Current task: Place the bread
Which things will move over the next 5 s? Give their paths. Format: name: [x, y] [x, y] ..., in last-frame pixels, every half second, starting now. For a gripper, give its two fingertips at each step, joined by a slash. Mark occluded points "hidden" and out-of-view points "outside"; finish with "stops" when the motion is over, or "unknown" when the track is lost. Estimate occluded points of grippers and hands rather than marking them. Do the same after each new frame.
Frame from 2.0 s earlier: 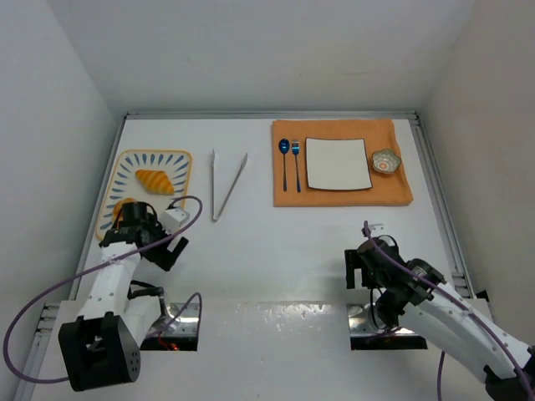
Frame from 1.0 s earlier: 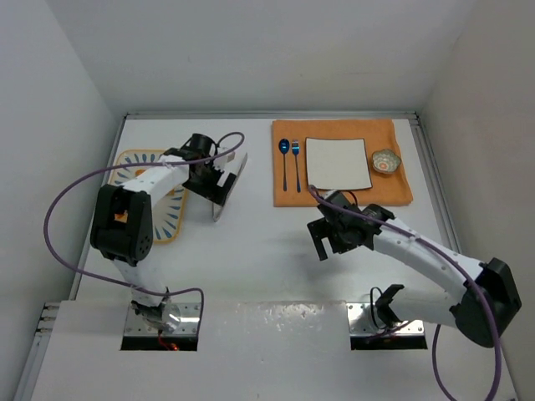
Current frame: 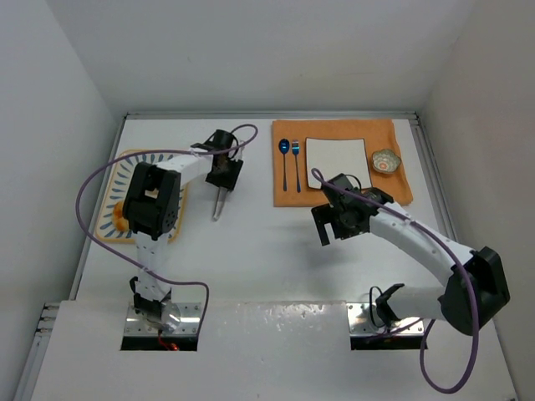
metal tongs: [227, 182] [160, 158] [122, 182] [132, 185] [141, 194] [136, 174] [244, 138] [306, 166] [306, 169] [300, 146] [143, 176]
striped croissant: [155, 181] [155, 181] [155, 181] [155, 181] [157, 176] [151, 146] [274, 113] [337, 150] stops
robot's left gripper: [219, 184]/[231, 188] [176, 138]/[191, 143] [112, 186]/[133, 186] [123, 185]/[142, 185] [144, 198]/[150, 198] [139, 177]/[141, 177] [237, 125]/[238, 126] [305, 168]/[305, 169] [302, 166]/[311, 175] [291, 136]/[304, 146] [138, 174]/[153, 174]
robot's right gripper: [327, 240]/[356, 232] [330, 239]/[359, 231] [329, 247]/[358, 239] [332, 252]/[361, 245] [332, 253]/[361, 247] [331, 250]/[360, 244] [352, 247]/[383, 247] [359, 263]/[391, 261] [360, 263]/[392, 261] [354, 261]/[386, 260] [340, 258]/[369, 255]

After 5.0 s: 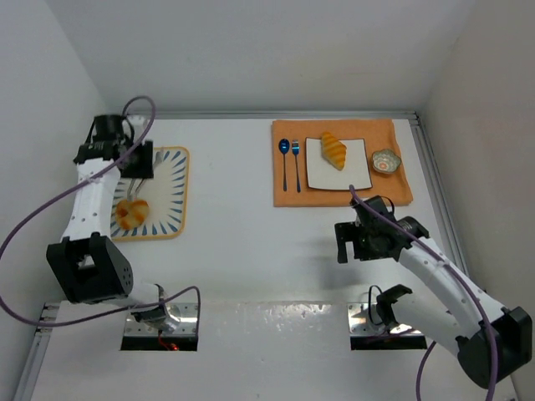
metal tongs: [141, 176] [115, 218] [113, 226] [115, 226] [112, 222] [121, 202] [175, 168] [288, 169] [297, 176] [292, 158] [255, 124]
round bread roll: [131, 213] [131, 213] [131, 213] [131, 212] [131, 206] [146, 190] [203, 157] [317, 168] [326, 175] stops
robot's left gripper: [138, 174]/[153, 175] [104, 223]/[121, 220] [106, 231]/[122, 228] [112, 228]/[127, 225] [115, 228]/[121, 227] [117, 201]/[123, 201] [175, 158]/[180, 160] [289, 171]/[291, 174] [294, 176]/[299, 182] [298, 161]/[305, 169] [264, 129]/[271, 133]
robot's right gripper: [340, 258]/[369, 255] [326, 260]/[353, 252] [327, 262]/[355, 253] [327, 261]/[355, 252] [329, 261]/[357, 251] [330, 258]/[359, 250] [341, 262]/[371, 258] [355, 273]/[387, 272] [359, 272]/[391, 270] [355, 269]/[386, 266] [356, 268]/[388, 268]

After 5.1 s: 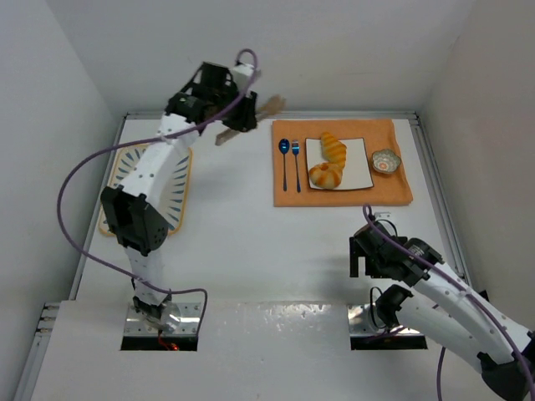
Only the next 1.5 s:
metal tongs: [249, 119] [218, 175] [225, 187] [229, 185]
robot's left gripper: [247, 120]/[255, 124] [214, 178]/[222, 179] [217, 189]/[230, 191] [214, 192]/[238, 196]

